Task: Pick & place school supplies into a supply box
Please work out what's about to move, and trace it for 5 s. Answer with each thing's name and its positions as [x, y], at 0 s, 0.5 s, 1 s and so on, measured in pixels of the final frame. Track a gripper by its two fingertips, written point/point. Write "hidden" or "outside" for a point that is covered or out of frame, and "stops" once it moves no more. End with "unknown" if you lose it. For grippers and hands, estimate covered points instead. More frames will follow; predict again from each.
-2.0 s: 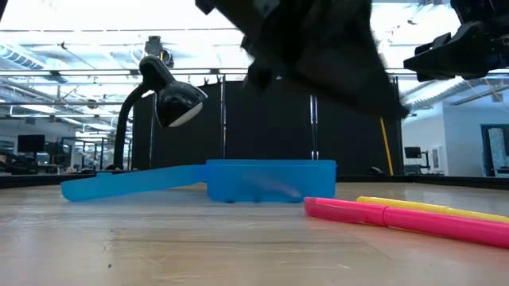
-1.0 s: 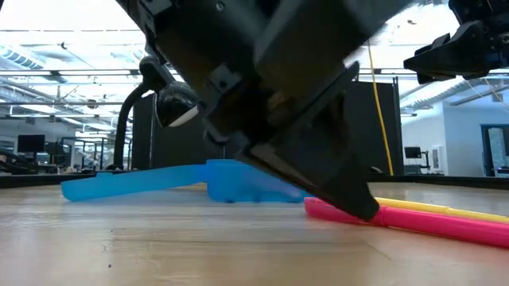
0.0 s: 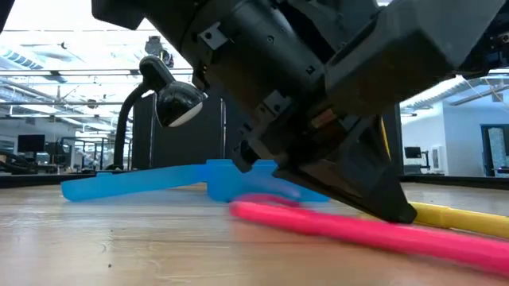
pink highlighter: [374, 234] [356, 243] [348, 247] [348, 247] [348, 247] [348, 245] [340, 242] [328, 241] stops
robot's left gripper: [406, 220]/[407, 220] [402, 239]/[406, 240] [344, 136]/[345, 136] [459, 113]/[459, 113] [433, 103]/[434, 102] [240, 236]/[240, 236] [265, 223]/[265, 223] [266, 99]/[268, 97] [308, 80]/[309, 80] [336, 150]/[374, 137] [257, 228]/[348, 220]

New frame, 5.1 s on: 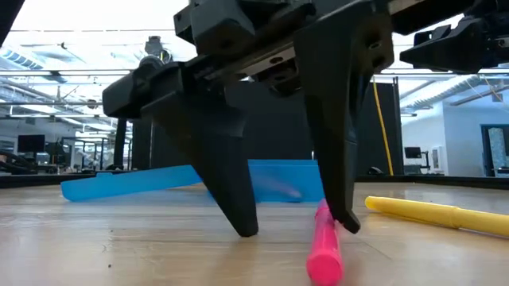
pink highlighter: [325, 241] [296, 230] [279, 224] [288, 203] [295, 133] [283, 94] [262, 133] [242, 164] [247, 187] [251, 190] [253, 192]
robot's left gripper: [239, 255]/[331, 252] [212, 284]/outside [235, 275]/[241, 280] [264, 275]/[268, 277] [302, 113]/[306, 111] [275, 101]/[278, 100] [265, 135]/[267, 134] [228, 177]/[231, 177] [242, 190]/[245, 190] [251, 170]/[271, 168] [262, 30]/[282, 24]
robot's right gripper: [399, 52]/[399, 52] [399, 52]/[399, 52] [400, 54]/[400, 54] [400, 58]/[400, 58] [401, 60]/[401, 60] [401, 59]/[401, 59] [404, 74]/[404, 74] [403, 72]/[403, 72] [402, 68]/[402, 68] [402, 68]/[402, 68] [409, 65]/[409, 65]

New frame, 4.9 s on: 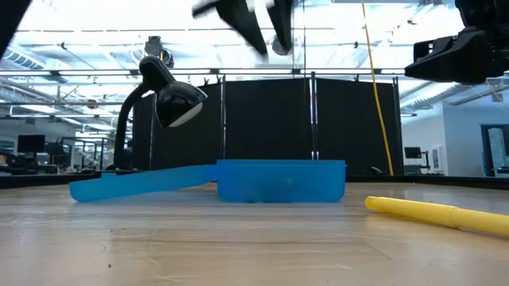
robot's left gripper: [267, 70]/[288, 66] outside outside [136, 46]/[136, 46] [125, 88]/[125, 88] [151, 60]/[151, 60] [151, 87]/[150, 88] [151, 77]/[151, 78] stops
robot's right gripper: [403, 67]/[403, 67] [421, 58]/[421, 58] [420, 55]/[420, 55] [416, 23]/[416, 23] [390, 22]/[390, 22] outside outside [374, 37]/[394, 57] outside outside outside

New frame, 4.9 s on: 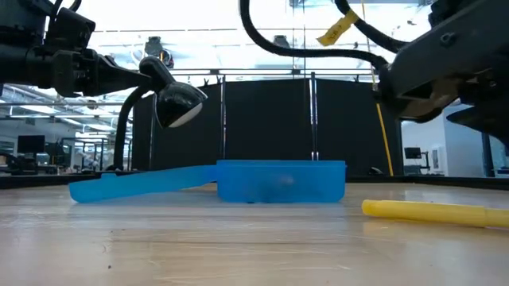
yellow highlighter: [457, 214] [457, 213] [399, 179] [327, 137] [270, 116] [271, 166] [279, 181] stops
robot's left gripper: [151, 78]/[151, 78] [151, 78]/[150, 78] [150, 89]/[149, 89] [150, 90]/[149, 90] [150, 89]/[149, 88] [149, 91]/[148, 91] [149, 91]/[148, 91] [149, 93]/[148, 92] [145, 111]/[143, 112] [151, 94]/[151, 95] [140, 31]/[140, 32]
robot's right gripper: outside outside [457, 205]/[459, 206] [317, 48]/[319, 51] [273, 112]/[275, 113] [264, 167]/[267, 168] [259, 168]/[272, 175] [238, 113]/[252, 125] outside outside outside

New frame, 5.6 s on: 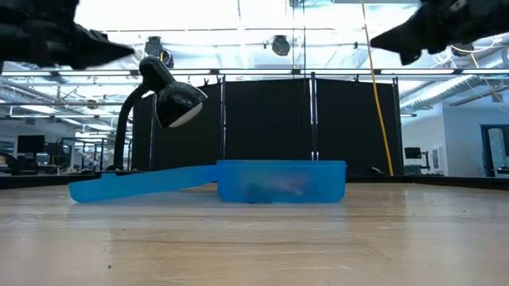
robot's left gripper: [137, 54]/[137, 54] [109, 31]/[109, 31] [106, 29]/[106, 29] [119, 64]/[119, 64] [121, 74]/[121, 74] [116, 62]/[116, 62] [113, 74]/[113, 74] [115, 77]/[115, 77] [113, 88]/[113, 88] [113, 88]/[112, 88] [116, 78]/[114, 78]
robot's right gripper: [369, 41]/[369, 41] [392, 69]/[392, 69] [414, 58]/[414, 58] [397, 57]/[397, 57] [393, 65]/[393, 65] [395, 77]/[395, 77] [407, 73]/[407, 73] [404, 76]/[404, 76] [404, 77]/[404, 77] [407, 76]/[407, 76] [407, 72]/[407, 72]

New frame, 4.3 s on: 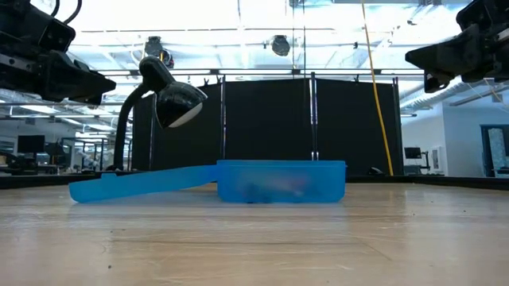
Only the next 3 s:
robot's left gripper: [112, 89]/[112, 89] [114, 84]/[113, 83] [116, 78]/[114, 77] stops

